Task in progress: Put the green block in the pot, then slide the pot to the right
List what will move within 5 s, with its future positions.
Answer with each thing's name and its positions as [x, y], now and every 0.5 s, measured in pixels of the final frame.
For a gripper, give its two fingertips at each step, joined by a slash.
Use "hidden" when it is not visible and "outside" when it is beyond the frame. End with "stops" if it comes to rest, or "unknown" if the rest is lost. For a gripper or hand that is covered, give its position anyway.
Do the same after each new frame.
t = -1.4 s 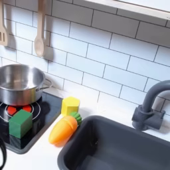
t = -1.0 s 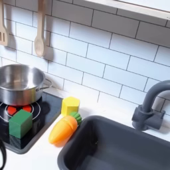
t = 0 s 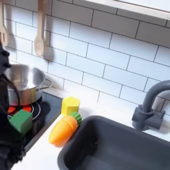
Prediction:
black robot gripper: outside outside [0, 117]/[27, 126] [0, 116]/[27, 125] [0, 114]/[26, 123] [1, 113]/[26, 122] [2, 115]/[27, 124] [3, 117]/[29, 127] [5, 122]/[30, 132] [6, 126]/[31, 135] [7, 128]/[31, 137]

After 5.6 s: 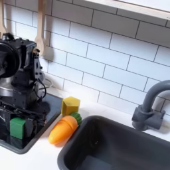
green block: [20, 125] [20, 118] [19, 104] [15, 85] [13, 71] [13, 65] [16, 66] [18, 68] [19, 76] [20, 84] [20, 86]
black robot gripper: [10, 131]/[28, 137] [11, 123]/[29, 130] [10, 109]/[29, 114] [7, 90]/[26, 94] [5, 75]/[24, 79] [5, 70]/[23, 74] [10, 70]/[26, 73] [11, 71]/[28, 74] [8, 75]/[28, 79] [6, 79]/[28, 84] [5, 87]/[28, 92]

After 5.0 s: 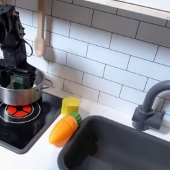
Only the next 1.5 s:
green block: [20, 86] [24, 91] [28, 96] [32, 101]
steel pot: [20, 84] [23, 90] [27, 95] [31, 100]
black robot gripper: [5, 87]/[28, 92] [11, 93]/[33, 98] [15, 99]/[37, 104] [18, 104]/[41, 109]

